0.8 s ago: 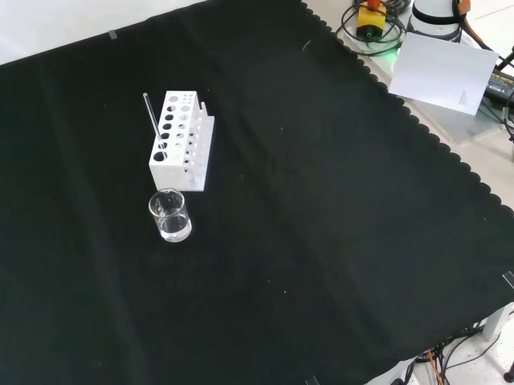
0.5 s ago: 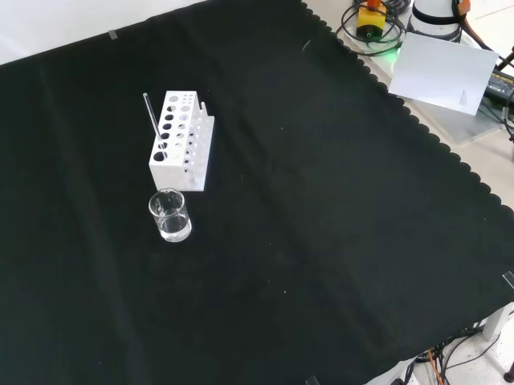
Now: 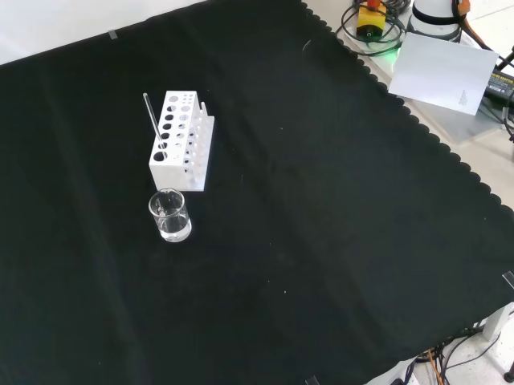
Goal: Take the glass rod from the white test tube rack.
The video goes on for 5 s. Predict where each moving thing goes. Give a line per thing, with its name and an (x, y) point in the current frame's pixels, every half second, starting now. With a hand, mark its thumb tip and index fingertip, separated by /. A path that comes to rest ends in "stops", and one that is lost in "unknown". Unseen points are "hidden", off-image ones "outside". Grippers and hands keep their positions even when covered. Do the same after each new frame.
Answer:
white robot hand: outside outside outside outside (213, 30)/(142, 9) (198, 43)/(126, 21) (168, 64)/(97, 43) (148, 73)/(82, 54) (146, 76)/(89, 62) (146, 85)/(97, 72) (146, 95)/(105, 82)

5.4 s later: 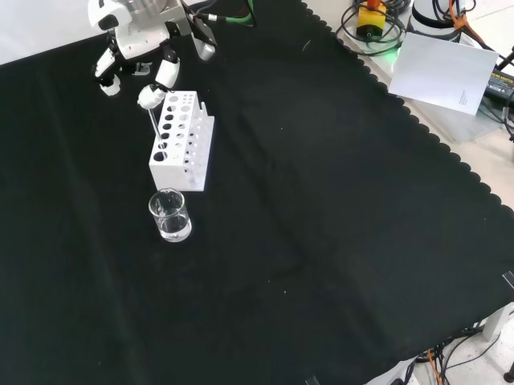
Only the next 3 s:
glass rod: (157, 129) (155, 129) (156, 129) (155, 125) (154, 108) (157, 86) (167, 68)
white robot hand: (146, 102)/(112, 91) (149, 106)/(124, 97) (152, 108)/(137, 102) (152, 102)/(138, 99) (154, 83)/(139, 79) (160, 58)/(144, 53) (175, 38)/(158, 31)

